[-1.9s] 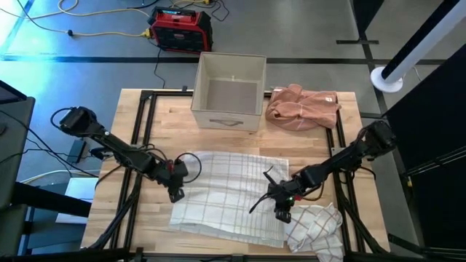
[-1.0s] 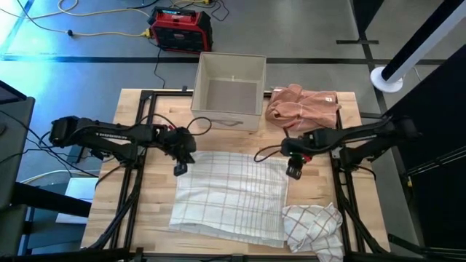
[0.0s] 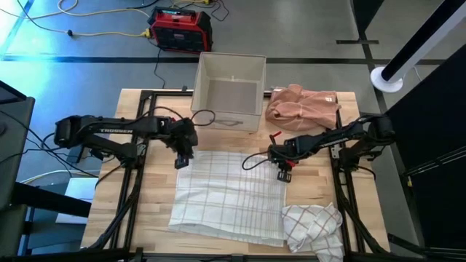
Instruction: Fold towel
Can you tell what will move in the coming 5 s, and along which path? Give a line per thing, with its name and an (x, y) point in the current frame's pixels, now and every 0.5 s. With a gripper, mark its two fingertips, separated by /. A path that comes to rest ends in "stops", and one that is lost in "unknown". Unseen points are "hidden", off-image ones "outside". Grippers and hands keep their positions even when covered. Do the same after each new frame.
white finely checked towel: (231, 198) (230, 198) (226, 190) (224, 171) (225, 186) (226, 196) (226, 199) (226, 199) (227, 192) (232, 180) (233, 178)
left gripper: (185, 157)/(194, 156) (189, 157)/(198, 156) (189, 150)/(196, 150) (183, 139)/(186, 138) (178, 166)/(181, 165) (175, 189)/(178, 189) (172, 196)/(177, 196) (175, 200)/(181, 198) (180, 195)/(183, 193) (189, 193)/(192, 190) (187, 191)/(187, 174)
right gripper: (278, 169)/(277, 160) (277, 167)/(276, 161) (276, 159)/(275, 156) (273, 151)/(272, 148) (275, 181)/(274, 178) (276, 202)/(276, 199) (279, 203)/(276, 196) (271, 194)/(269, 190) (270, 182)/(268, 179) (266, 162)/(265, 158) (267, 159)/(265, 150)

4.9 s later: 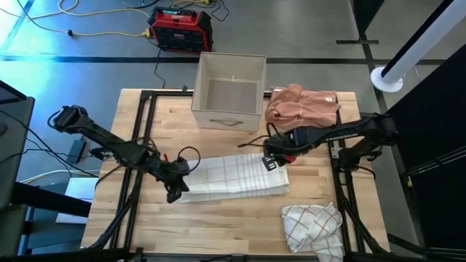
white finely checked towel: (233, 178) (233, 178) (237, 176) (245, 171) (235, 176) (229, 178) (227, 176) stops
left gripper: (189, 191)/(189, 173) (181, 191)/(183, 178) (177, 188)/(182, 179) (191, 181)/(194, 178) (195, 181)/(198, 178) (197, 180)/(199, 178) (197, 179)/(199, 176) (200, 176)/(203, 173) (205, 175)/(208, 172) (207, 181)/(209, 178) (211, 188)/(214, 185)
right gripper: (266, 158)/(264, 149) (271, 162)/(269, 154) (275, 158)/(273, 155) (272, 145)/(271, 142) (236, 155)/(235, 152) (214, 162)/(212, 158) (225, 157)/(223, 152) (243, 163)/(242, 153) (243, 179)/(245, 164) (240, 170)/(241, 160) (241, 160)/(239, 155)

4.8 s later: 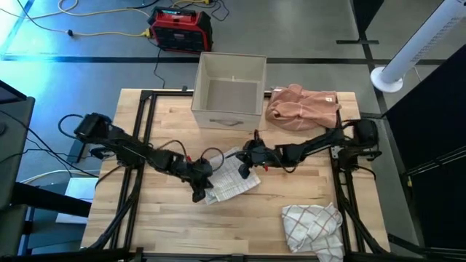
white finely checked towel: (226, 175) (222, 178) (219, 181) (201, 166) (180, 145) (173, 138) stops
white towel with wide brown checks: (313, 230) (313, 230) (313, 230) (313, 230) (313, 230) (313, 230) (313, 230) (313, 230) (313, 230) (313, 230) (304, 222)
left gripper: (210, 188)/(213, 186) (211, 186)/(215, 184) (212, 184)/(216, 182) (204, 167)/(207, 165) (193, 147)/(196, 145) (189, 138)/(193, 135) (193, 156)/(198, 152) (197, 169)/(203, 165) (200, 176)/(206, 172) (203, 181)/(209, 178) (204, 179)/(209, 176)
right gripper: (237, 158)/(236, 154) (246, 162)/(244, 158) (254, 167)/(252, 163) (259, 167)/(257, 163) (263, 165)/(261, 162) (264, 167)/(263, 163) (297, 187)/(294, 178) (316, 200)/(313, 190) (316, 204)/(313, 197) (314, 206)/(312, 201) (297, 194)/(295, 191)

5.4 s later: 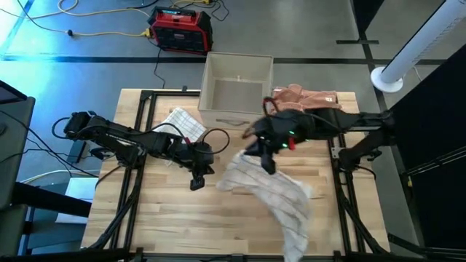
white towel with wide brown checks: (272, 194) (254, 188) (255, 178) (256, 194) (252, 194) stops
left gripper: (210, 175)/(215, 172) (205, 179)/(210, 175) (205, 177)/(210, 174) (193, 174)/(199, 171) (192, 171)/(197, 168) (192, 170)/(198, 167) (191, 175)/(197, 172) (191, 175)/(197, 172) (193, 182)/(199, 178) (197, 198)/(204, 193) (206, 225)/(211, 215)
right gripper: (245, 154)/(244, 151) (245, 140)/(244, 137) (249, 117)/(248, 114) (238, 168)/(236, 165) (233, 177)/(231, 170) (255, 177)/(252, 166) (262, 180)/(259, 167) (262, 180)/(260, 172) (265, 174)/(264, 171) (273, 164)/(271, 161) (276, 155)/(275, 152)

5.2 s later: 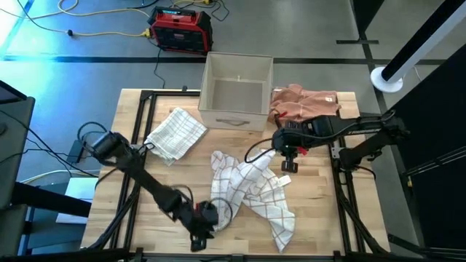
white towel with wide brown checks: (252, 193) (253, 192) (252, 189) (251, 181) (246, 157) (244, 151) (245, 187) (246, 198) (247, 176) (239, 163) (229, 153)
left gripper: (212, 238)/(215, 225) (212, 231)/(214, 223) (200, 201)/(202, 197) (185, 159)/(187, 156) (170, 111)/(171, 108) (168, 125)/(169, 121) (152, 144)/(154, 141) (173, 130)/(174, 127) (186, 114)/(187, 111) (157, 113)/(159, 110) (119, 116)/(122, 113)
right gripper: (276, 151)/(275, 148) (276, 148)/(275, 146) (272, 147)/(271, 144) (270, 137)/(270, 134) (281, 107)/(280, 104) (309, 136)/(308, 132) (349, 168)/(347, 165) (339, 134)/(338, 130) (328, 109)/(328, 106) (349, 133)/(348, 130) (378, 170)/(376, 166)

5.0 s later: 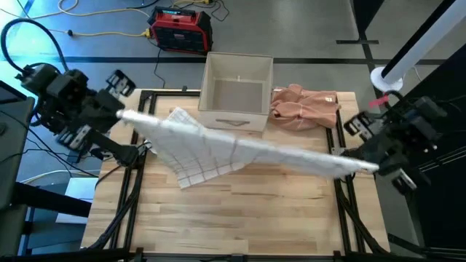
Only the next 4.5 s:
white towel with wide brown checks: (229, 153) (248, 194) (245, 200) (240, 183) (236, 166) (251, 189) (250, 203) (247, 190) (246, 181) (245, 185)
left gripper: (119, 116)/(122, 113) (115, 147)/(117, 144) (158, 127)/(159, 124) (144, 129)/(146, 126) (130, 131)/(132, 128) (122, 148)/(124, 145) (154, 140)/(156, 137) (189, 122)/(190, 119) (197, 123)/(198, 121) (197, 138)/(199, 135)
right gripper: (378, 170)/(376, 166) (407, 219)/(406, 215) (352, 154)/(350, 151) (352, 170)/(351, 166) (352, 185)/(351, 181) (397, 213)/(396, 210) (373, 165)/(372, 161) (330, 125)/(329, 121) (314, 130)/(314, 127) (307, 148)/(306, 145)

